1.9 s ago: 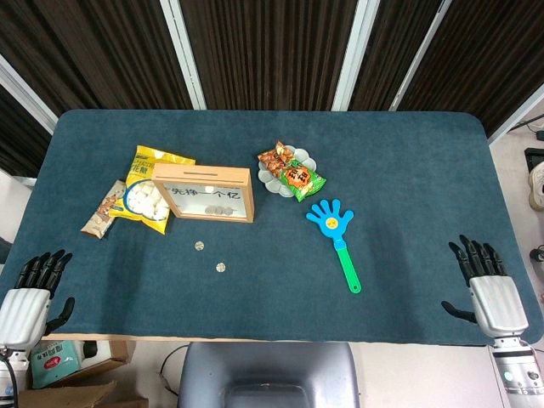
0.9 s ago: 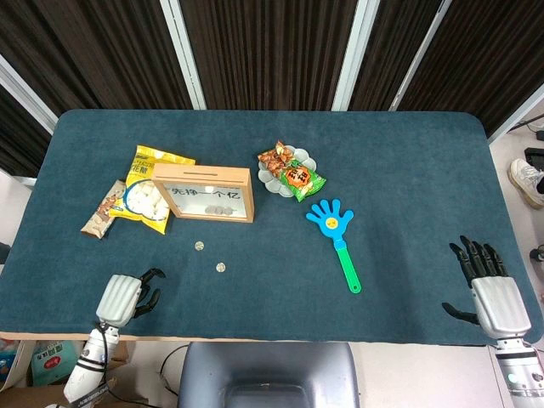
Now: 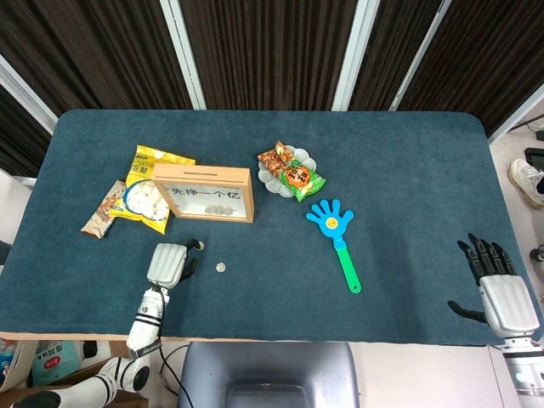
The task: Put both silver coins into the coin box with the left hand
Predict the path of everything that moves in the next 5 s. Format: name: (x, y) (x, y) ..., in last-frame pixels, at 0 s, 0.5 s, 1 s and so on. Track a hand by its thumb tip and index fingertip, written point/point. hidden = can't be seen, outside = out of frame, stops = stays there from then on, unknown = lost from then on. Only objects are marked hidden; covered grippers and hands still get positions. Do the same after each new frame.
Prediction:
silver coin: (199, 246) (199, 246) (199, 246) (199, 246) (199, 246) (198, 245) (194, 245) (192, 245) (190, 243) (189, 238) (184, 210)
left robot hand: (196, 260)/(200, 247) (192, 257)/(196, 244) (194, 254)/(197, 243) (195, 253)/(199, 244) (196, 252)/(201, 245) (196, 251)/(200, 244) (193, 250)/(196, 243) (191, 250)/(193, 242) (189, 247)/(191, 241) (188, 241)/(189, 235) (182, 213)/(184, 208)

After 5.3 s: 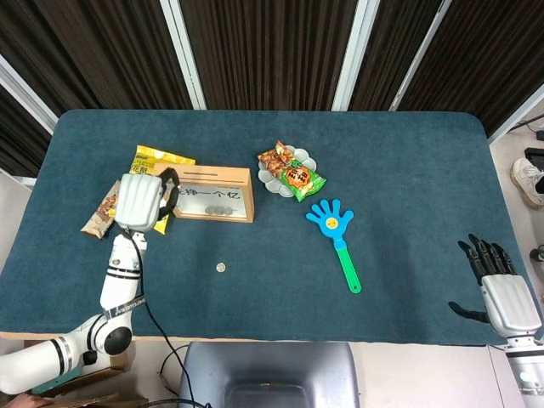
silver coin: (179, 186) (190, 166) (196, 169) (200, 185) (203, 209) stops
left robot hand: (177, 189)/(178, 184) (188, 168)/(189, 163) (195, 171)/(196, 166) (198, 174)/(200, 166) (201, 187)/(206, 171) (205, 245)/(210, 229) (207, 281)/(213, 265) (214, 282)/(218, 269) (216, 277)/(221, 265) stops
right robot hand: (450, 303)/(460, 242) (451, 302)/(462, 241) (456, 302)/(468, 240) (458, 301)/(472, 240) (457, 301)/(470, 240) (458, 302)/(472, 241) (462, 302)/(478, 241) (464, 303)/(481, 241) stops

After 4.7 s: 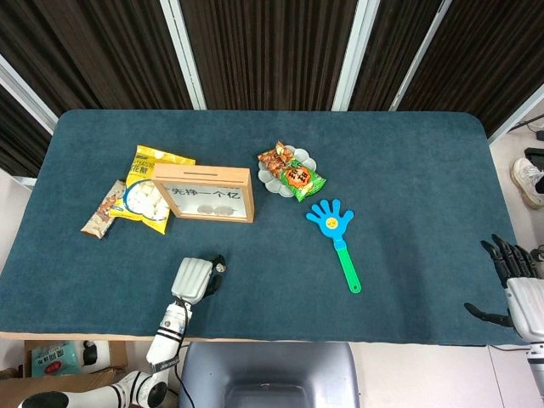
silver coin: (221, 267) (221, 267) (220, 267) (218, 266) (215, 267) (211, 264) (209, 257) (203, 235) (194, 173) (200, 173) (203, 171)
left robot hand: (219, 275)/(224, 265) (220, 275)/(224, 265) (219, 272)/(223, 265) (217, 271)/(221, 265) (214, 270)/(216, 265) (210, 267)/(212, 262) (208, 259)/(210, 254) (202, 238)/(203, 233) (192, 175)/(193, 170) (199, 175)/(200, 170) (202, 174)/(203, 168)
right robot hand: (465, 304)/(482, 242) (468, 305)/(485, 242) (471, 304)/(490, 242) (472, 303)/(493, 241) (472, 303)/(492, 241) (471, 304)/(491, 241) (470, 304)/(488, 241) (468, 303)/(486, 241) (464, 300)/(481, 237) (470, 299)/(489, 237) (473, 300)/(494, 236)

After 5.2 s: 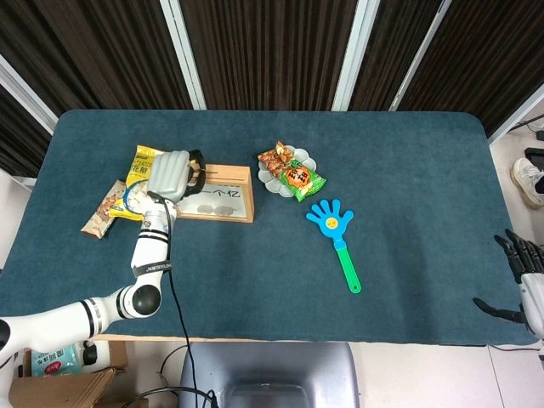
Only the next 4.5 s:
silver coin: (204, 171) (202, 169) (202, 170) (204, 171) (205, 172) (205, 173) (209, 189) (214, 210) stops
left robot hand: (203, 173)/(204, 167) (202, 172)/(202, 167) (202, 172)/(202, 167) (203, 173)/(204, 168) (204, 174)/(205, 169) (204, 175)/(205, 170) (203, 175)/(205, 167) (200, 178)/(204, 163) (175, 206)/(179, 183) (92, 287)/(89, 243)
right robot hand: (473, 300)/(496, 236) (476, 300)/(497, 236) (476, 299)/(497, 236) (475, 299)/(497, 236) (474, 299)/(496, 236) (474, 299)/(496, 236) (473, 299)/(495, 236) (473, 300)/(494, 237) (468, 301)/(486, 239) (461, 303)/(476, 241)

